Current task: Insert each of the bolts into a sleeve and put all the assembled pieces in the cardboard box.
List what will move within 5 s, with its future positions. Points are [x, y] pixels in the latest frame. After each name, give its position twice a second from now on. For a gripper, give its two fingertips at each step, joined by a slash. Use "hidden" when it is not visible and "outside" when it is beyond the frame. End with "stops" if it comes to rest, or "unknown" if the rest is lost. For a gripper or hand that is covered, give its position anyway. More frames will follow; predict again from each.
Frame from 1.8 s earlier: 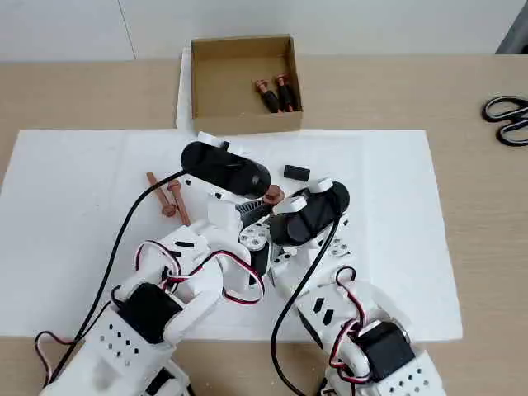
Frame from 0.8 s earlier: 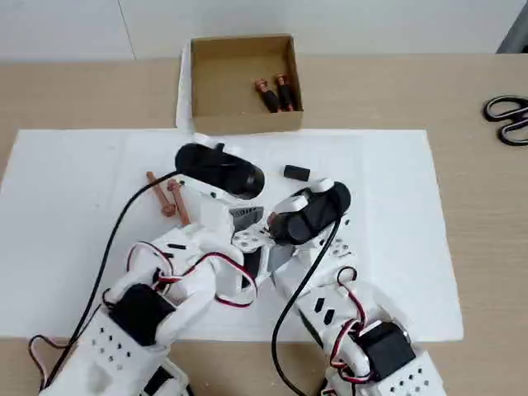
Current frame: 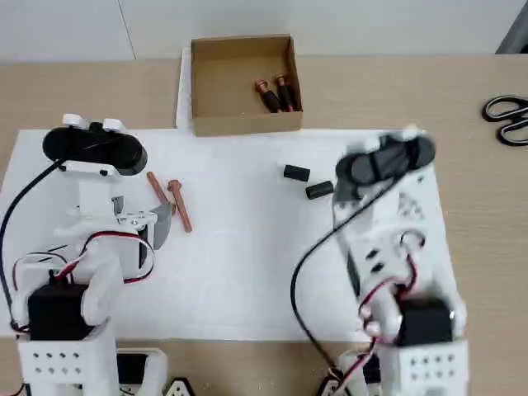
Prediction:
copper bolt: hidden [296, 46] hidden hidden hidden [248, 92] stops
black sleeve: [347, 178] [298, 52] hidden hidden hidden [246, 93] stops
right gripper: [338, 181]/[356, 176] [288, 52]/[306, 47] [274, 59]/[296, 54] [261, 66]/[286, 60] [248, 73]/[276, 67] [256, 68]/[287, 62] [299, 80]/[331, 76] [331, 99]/[363, 99] [335, 126]/[367, 129] [317, 163]/[346, 170] [305, 177]/[330, 188]

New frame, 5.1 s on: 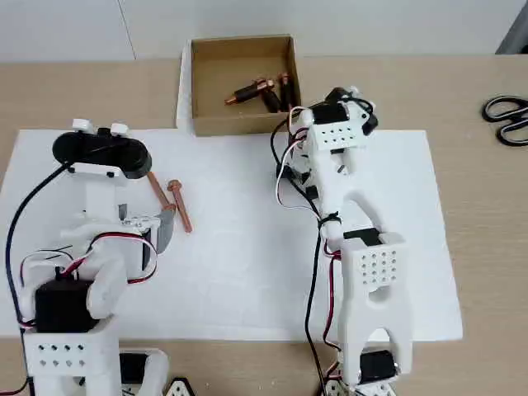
copper bolt: [180, 205] [177, 204] [176, 204] [176, 204] [176, 204] [176, 204] [176, 204] [176, 204] [178, 203] [184, 196] [178, 182]
black sleeve: [319, 190] [315, 186] [317, 194] [329, 160] [326, 163] [324, 166] [324, 172] [324, 176] [324, 176] [325, 175] [335, 184]
left gripper: [126, 205]/[174, 208] [126, 205]/[174, 208] [126, 205]/[174, 208] [125, 205]/[173, 208] [143, 186]/[183, 187] [156, 177]/[189, 177] [159, 185]/[188, 182] [162, 192]/[186, 188] [166, 195]/[182, 193] [173, 188]/[185, 187] [168, 171]/[182, 170]
right gripper: [301, 177]/[327, 190] [307, 182]/[323, 185] [309, 188]/[324, 189] [321, 157]/[337, 158] [318, 161]/[334, 160] [316, 165]/[332, 163] [316, 170]/[332, 168] [316, 174]/[332, 172] [316, 174]/[332, 172] [316, 173]/[333, 171] [325, 182]/[343, 179]

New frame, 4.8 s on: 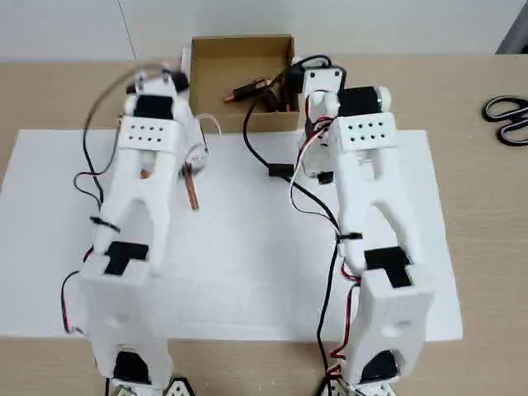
copper bolt: [190, 186] [160, 177] [161, 173] [209, 177] [257, 181] [263, 181] [266, 185] [267, 190] [269, 196] [271, 203] [271, 212]
black sleeve: [325, 174] [349, 199] [351, 217] [320, 223] [289, 229] [280, 228] [278, 228] hidden hidden hidden hidden
left gripper: [181, 174]/[193, 173] [149, 167]/[165, 164] [149, 164]/[168, 161] [197, 166]/[215, 165] [245, 169]/[263, 169] [251, 168]/[270, 167] [254, 171]/[272, 171] [256, 178]/[273, 178] [259, 187]/[276, 187] [263, 195]/[279, 197] [264, 206]/[279, 209]
right gripper: [317, 172]/[333, 170] [337, 197]/[358, 193] [338, 216]/[360, 210] [307, 225]/[328, 218] [277, 233]/[297, 226] [269, 234]/[289, 225] stops

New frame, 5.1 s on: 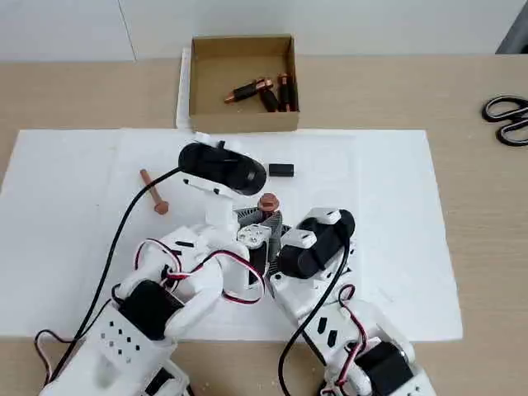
copper bolt: [271, 214] [269, 217] [271, 229] hidden hidden hidden hidden hidden hidden [259, 92] [259, 92]
left gripper: [263, 208]/[279, 211] [258, 210]/[298, 221] [248, 200]/[303, 214] [203, 200]/[262, 211] [159, 200]/[222, 208] [115, 200]/[182, 205] [117, 202]/[183, 208] [118, 204]/[183, 209] stops
right gripper: [267, 236]/[286, 226] [266, 238]/[285, 228] [266, 238]/[285, 228] [263, 179]/[282, 171] [261, 121]/[279, 114] [259, 63]/[276, 58] [253, 72]/[270, 67] [248, 82]/[268, 78] [247, 85]/[273, 78] [279, 88]/[305, 84] [307, 110]/[336, 107]

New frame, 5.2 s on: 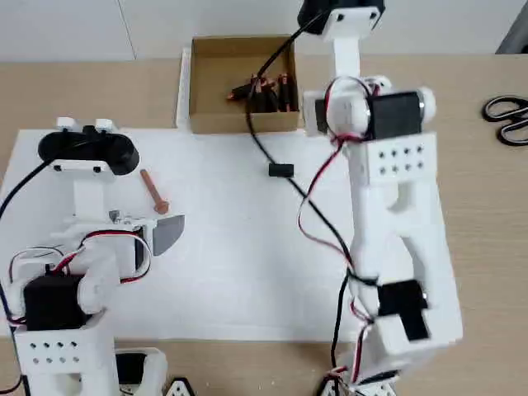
black sleeve: [280, 170] [280, 170] [280, 170] hidden hidden hidden hidden hidden hidden [313, 185] [310, 193]
left gripper: [119, 210]/[184, 215] [120, 214]/[185, 219] [114, 215]/[179, 218] [110, 216]/[175, 217] stops
right gripper: [317, 124]/[347, 121] [329, 164]/[361, 162] [310, 184]/[329, 167] [289, 186]/[303, 166] [279, 184]/[291, 164] [278, 185]/[289, 166] [280, 184]/[290, 167] [282, 182]/[292, 168] [291, 183]/[304, 173] [301, 184]/[315, 177] [302, 192]/[318, 186]

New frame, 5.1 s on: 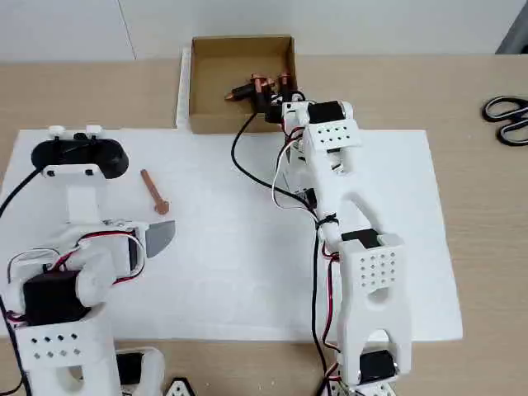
copper bolt: [154, 193] [154, 193] [154, 193] [154, 193] [154, 193] [153, 193] [150, 192] [153, 189] [157, 188] [169, 180] [172, 178]
black sleeve: [309, 196] [306, 197] [316, 196] [349, 174] [351, 205] [351, 207] [351, 207] [351, 207] [351, 208] [350, 212] [350, 212]
left gripper: [111, 219]/[175, 220] [111, 219]/[175, 220] [111, 219]/[175, 220] [113, 208]/[173, 207] [130, 191]/[182, 182] [139, 201]/[177, 190] [139, 200]/[156, 197] [139, 200]/[146, 199] [143, 202]/[152, 202] [140, 198]/[149, 196] [137, 191]/[144, 189]
right gripper: [301, 195]/[317, 189] [298, 196]/[314, 191] [309, 195]/[324, 190] [341, 173]/[357, 170] [342, 203]/[360, 199] [342, 205]/[360, 201] [342, 205]/[360, 201] [342, 206]/[360, 201] [342, 206]/[360, 202] [340, 210]/[358, 206] [340, 210]/[358, 206]

